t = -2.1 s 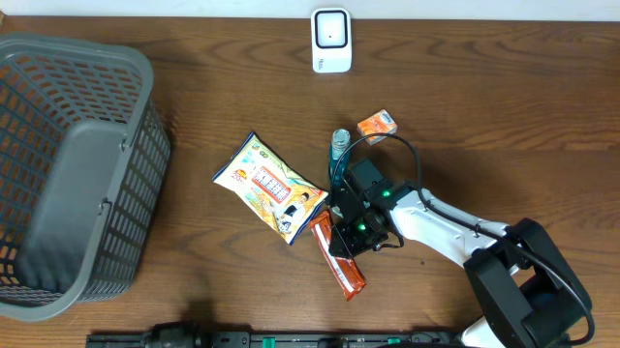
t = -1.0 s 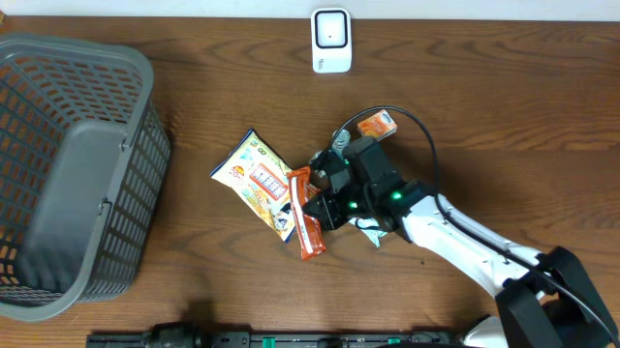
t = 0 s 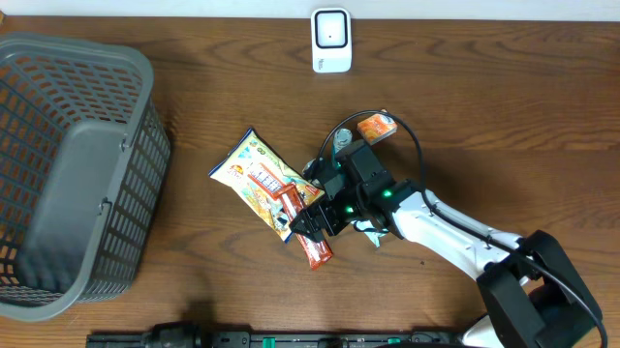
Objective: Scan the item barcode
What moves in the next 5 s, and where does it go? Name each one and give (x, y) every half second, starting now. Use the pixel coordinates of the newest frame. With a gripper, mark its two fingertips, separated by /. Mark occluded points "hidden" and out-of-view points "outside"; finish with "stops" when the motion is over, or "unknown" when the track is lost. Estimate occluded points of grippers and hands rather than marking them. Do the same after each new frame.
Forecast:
red snack bar: (305, 226) (304, 226) (303, 226) (299, 225) (290, 222) (297, 224) (319, 230) (335, 236) (343, 241) stops
robot's left gripper: outside outside outside outside outside outside outside/(77, 345) (3, 270)/(84, 259) (5, 264)/(85, 253) (22, 238)/(99, 229) (83, 199)/(149, 195)
robot's right gripper: (291, 228)/(315, 209) (290, 229)/(311, 214) (287, 234)/(304, 224) (288, 227)/(299, 222) (285, 220)/(285, 220) (282, 216)/(282, 216) (303, 224)/(303, 224) (331, 238)/(331, 238) (335, 239)/(335, 239) stops

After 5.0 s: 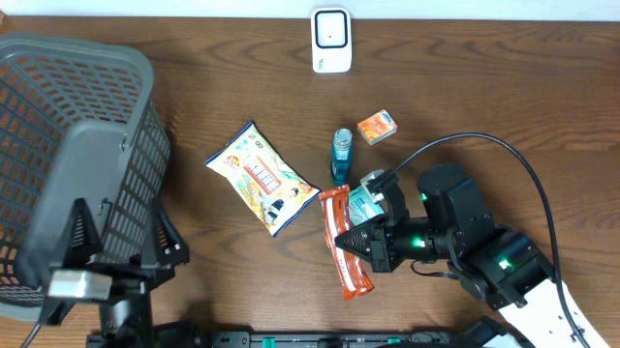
red snack bar: (345, 242) (355, 239) (354, 237) (353, 234) (353, 233) (363, 220) (397, 194) (424, 145) (420, 100) hidden (338, 16)
robot's left gripper: (83, 199)/(149, 195) (136, 184)/(191, 185) (170, 182)/(226, 199) (156, 189)/(208, 189) (166, 203)/(214, 198) stops
robot's right gripper: (337, 241)/(337, 241) (348, 237)/(348, 237) (347, 236)/(347, 236) (346, 231)/(346, 231) (346, 229)/(346, 229) (354, 216)/(354, 216) (386, 201)/(386, 201) (416, 157)/(416, 157) (407, 70)/(407, 70) (385, 7)/(385, 7) (339, 7)/(339, 7)

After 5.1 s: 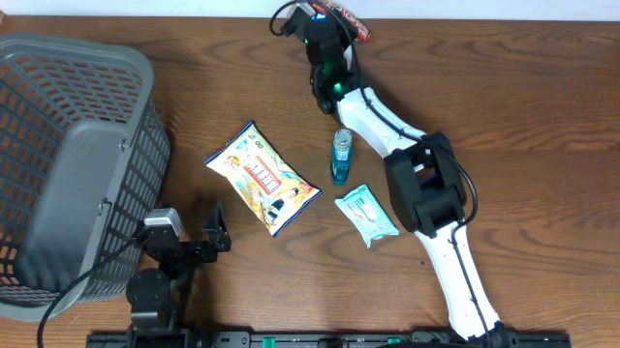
red snack bar: (338, 16) (334, 24) (332, 30) hidden hidden (618, 166) (618, 166) hidden (618, 166) stops
robot's right gripper: (338, 11)/(338, 11) (326, 16)/(326, 16) (335, 21)/(335, 21) outside outside outside outside (462, 52)/(503, 78) (352, 95)/(394, 127) (330, 113)/(354, 159) (330, 116)/(343, 161)

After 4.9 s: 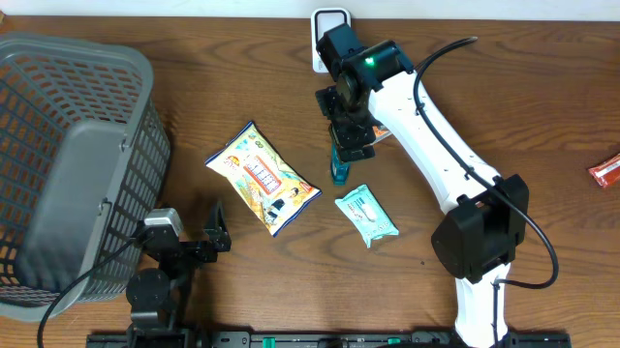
robot's right gripper: (329, 115)/(343, 160) (332, 128)/(344, 170) (336, 142)/(351, 164) (329, 145)/(357, 150) (323, 149)/(364, 145) (325, 143)/(369, 124) (327, 145)/(362, 117) (327, 153)/(360, 126) (330, 152)/(355, 129) (328, 153)/(361, 127) (321, 149)/(352, 128)

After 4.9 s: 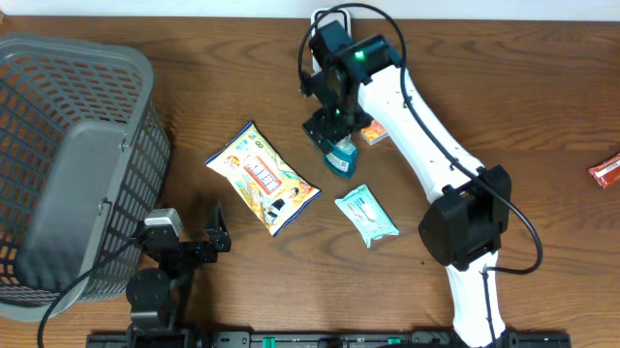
teal mouthwash bottle: (341, 152) (341, 152) (342, 153) (329, 160) (325, 148) (305, 135) (313, 159) (320, 147) (326, 135) (331, 126) (333, 116)
robot's right gripper: (319, 147)/(354, 123) (320, 143)/(348, 126) (332, 147)/(345, 139) (329, 154)/(339, 148) (328, 129)/(333, 126) (310, 114)/(309, 108) (292, 121)/(291, 119) (292, 122)/(291, 118) (315, 107)/(318, 102) (317, 102)/(322, 97) (323, 98)/(331, 88)

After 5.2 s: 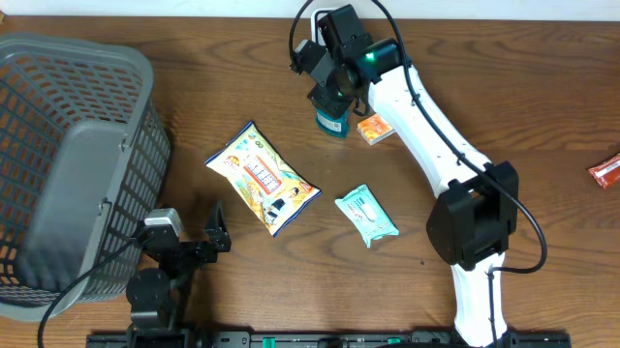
robot's right gripper: (317, 102)/(331, 85) (319, 99)/(340, 74) (318, 89)/(348, 57) (322, 97)/(363, 66) (317, 100)/(355, 71) (357, 99)/(401, 77) (342, 115)/(377, 93) (330, 111)/(364, 86) (317, 109)/(350, 85) (324, 102)/(338, 93) (329, 103)/(338, 97)

